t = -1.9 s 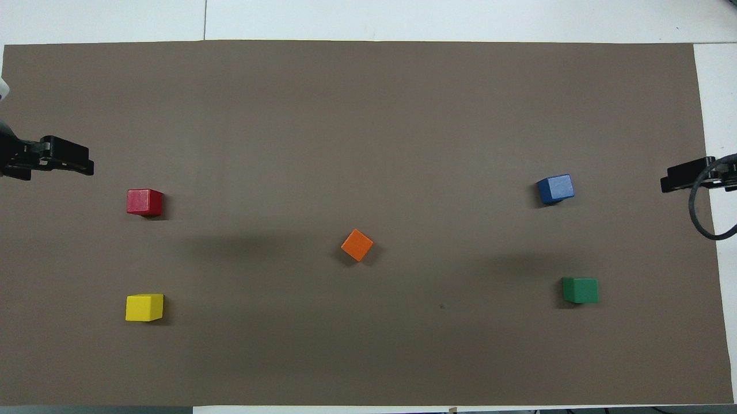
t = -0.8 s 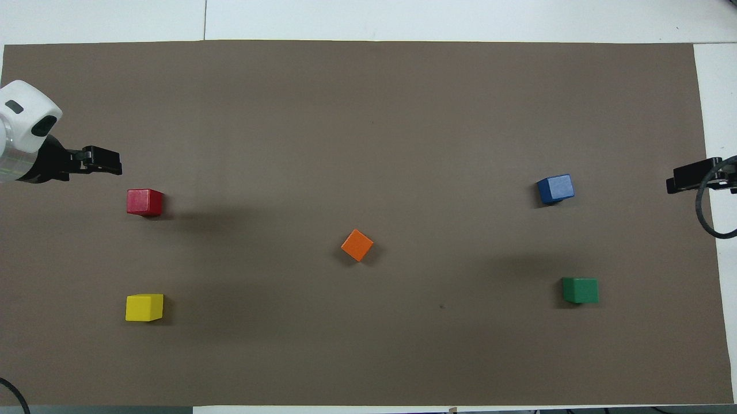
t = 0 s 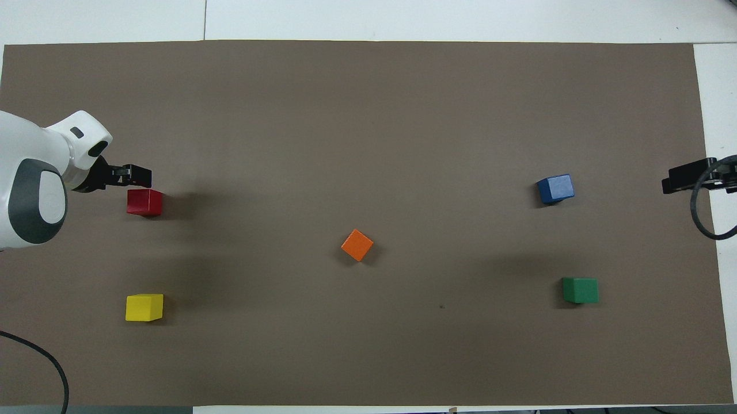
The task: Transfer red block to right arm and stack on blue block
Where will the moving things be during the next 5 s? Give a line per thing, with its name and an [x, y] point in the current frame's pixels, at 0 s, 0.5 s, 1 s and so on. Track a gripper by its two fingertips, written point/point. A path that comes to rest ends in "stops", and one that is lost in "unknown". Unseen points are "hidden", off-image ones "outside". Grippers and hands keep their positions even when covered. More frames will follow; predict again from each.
red block: [145, 202] [145, 202] [144, 203] [138, 199] [140, 178] [208, 152] [296, 154] [382, 159] [411, 176] [431, 184] [428, 183]
robot's left gripper: [144, 179]/[101, 181] [154, 192]/[113, 194] [158, 196]/[126, 198] [152, 196]/[128, 198] [147, 161]/[124, 174] [220, 132]/[208, 162] [312, 121]/[313, 154] [383, 141]/[392, 173] [411, 156]/[421, 188] [430, 164]/[441, 196] [428, 163]/[439, 195]
robot's right gripper: [729, 186]/[670, 186] [727, 186]/[668, 186] [725, 187]/[666, 187] [663, 184]/[620, 178] [584, 174]/[583, 165] [529, 193]/[553, 183] [497, 187]/[538, 176] [464, 187]/[504, 175] [448, 183]/[487, 171] [423, 179]/[457, 167] [418, 178]/[452, 165]

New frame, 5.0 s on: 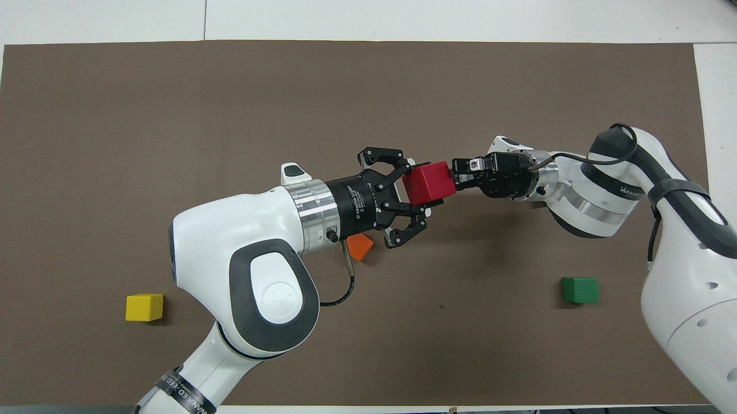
red block: [428, 183] [428, 183] [428, 184] [427, 185] [427, 185] [429, 185] [431, 182] [430, 180] [430, 179] [430, 178] [434, 163]
robot's left gripper: [428, 163]/[439, 195] [428, 163]/[439, 195] [428, 163]/[439, 195] [427, 164]/[439, 196] [427, 165]/[438, 196] [429, 164]/[440, 196] [420, 157]/[438, 208] [403, 145]/[424, 199] [319, 104]/[341, 156] [236, 102]/[251, 156] [193, 133]/[192, 186]
robot's right gripper: [418, 177]/[452, 165] [415, 178]/[449, 166] [398, 176]/[430, 163] [399, 174]/[429, 162] [400, 172]/[423, 163] [401, 171]/[420, 162] [404, 167]/[422, 159] [404, 166]/[422, 157] [404, 162]/[422, 153] [403, 163]/[421, 154] [407, 147]/[422, 134]

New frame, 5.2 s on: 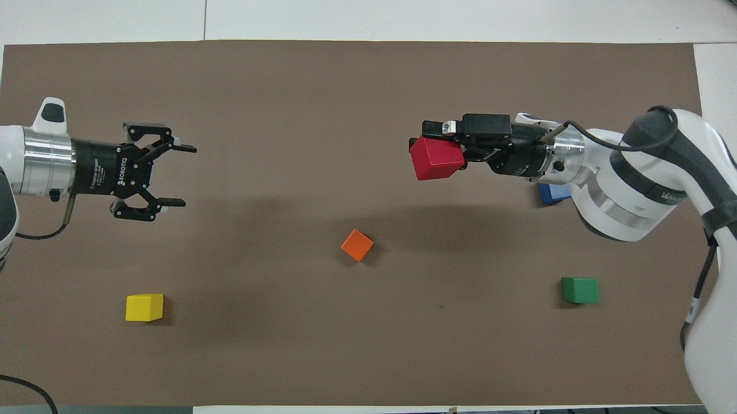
red block: [436, 158] [470, 167] [538, 179] [595, 165] [582, 133] [581, 147] [579, 160] [579, 165] [575, 171] [572, 177] [570, 181]
robot's left gripper: [190, 149]/[180, 198] [162, 193]/[123, 220] [134, 195]/[82, 210] [116, 195]/[58, 206] [107, 191]/[46, 201] [112, 195]/[51, 204] [115, 195]/[54, 204] [107, 195]/[47, 205] stops
robot's right gripper: [411, 142]/[423, 127] [453, 156]/[447, 140] [536, 168]/[511, 161] [603, 151]/[570, 153] [583, 113]/[554, 118] [589, 135]/[562, 138] [580, 146]/[555, 148] [583, 150]/[558, 151] [580, 158]/[555, 160] [577, 163]/[553, 165] [574, 166]/[550, 168]

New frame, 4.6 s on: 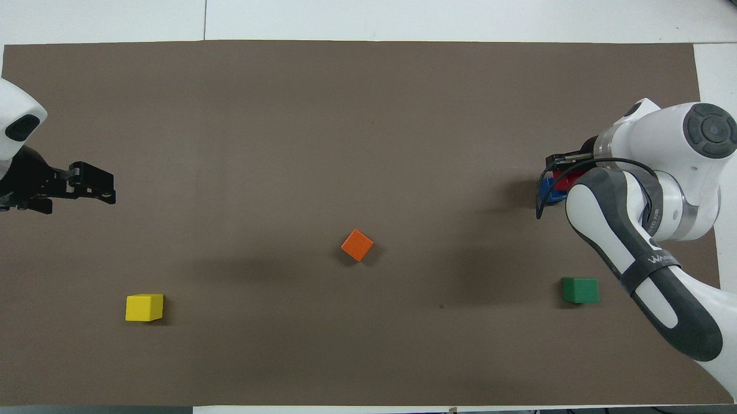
robot's right gripper: [577, 163]/[552, 164] [574, 166]/[550, 169] [573, 167]/[550, 171] [572, 170]/[549, 173] [573, 171]/[549, 175] [573, 171]/[549, 175] [573, 171]/[549, 175] [578, 172]/[545, 177] [582, 169]/[545, 174] [594, 157]/[554, 162] [620, 158]/[574, 160]

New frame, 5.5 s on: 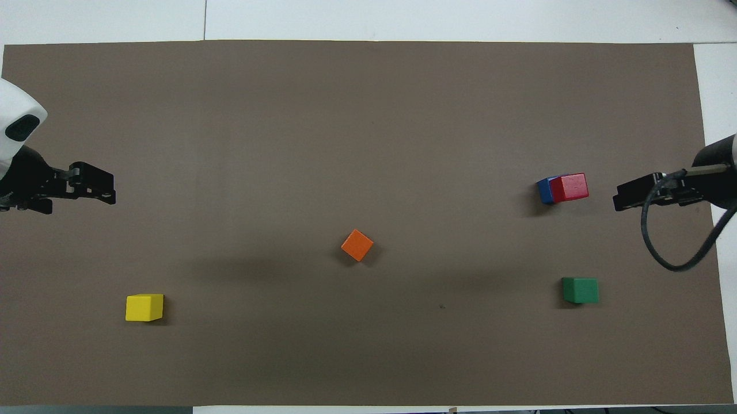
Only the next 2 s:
robot's right gripper: [678, 197]/[618, 201] [715, 200]/[652, 203] [719, 199]/[656, 202] [719, 187]/[656, 190] [719, 188]/[656, 190]

